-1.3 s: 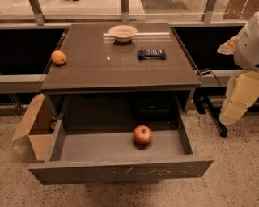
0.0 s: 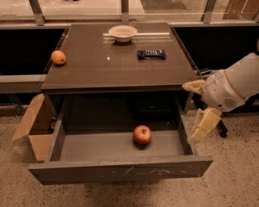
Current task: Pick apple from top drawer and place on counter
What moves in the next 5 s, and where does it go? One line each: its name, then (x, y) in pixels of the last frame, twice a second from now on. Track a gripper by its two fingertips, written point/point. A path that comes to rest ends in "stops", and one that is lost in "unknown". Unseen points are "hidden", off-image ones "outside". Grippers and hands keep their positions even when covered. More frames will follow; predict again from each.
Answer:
robot gripper: (183, 86)/(190, 141) (172, 94)/(179, 147) (170, 95)/(177, 146) (161, 104)/(166, 146) (152, 112)/(154, 146) (148, 111)/(152, 151) (145, 114)/(149, 151) (144, 116)/(146, 152) (142, 118)/(144, 153) (140, 122)/(142, 151) (139, 126)/(140, 149)

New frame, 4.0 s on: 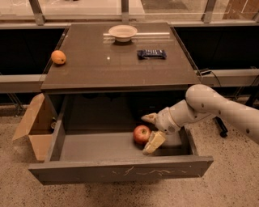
red apple: (142, 135) (142, 136) (142, 137) (143, 137) (152, 124) (159, 117) (154, 100) (139, 77) (131, 69) (128, 59) (127, 51)
robot gripper: (142, 118)/(144, 153) (140, 122)/(142, 151) (139, 126)/(140, 149) (139, 128)/(141, 147) (148, 113)/(151, 135) (154, 106)/(157, 130) (149, 87)/(152, 113) (135, 64)/(136, 91) (127, 57)/(126, 82) (125, 48)/(123, 71) (125, 41)/(122, 61)

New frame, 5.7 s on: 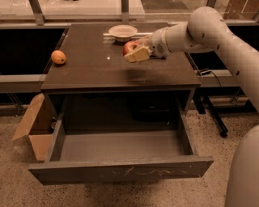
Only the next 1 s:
red apple: (132, 49) (133, 54) (136, 56)
robot gripper: (130, 42)/(125, 57) (132, 48)/(127, 61) (134, 50)/(129, 63)

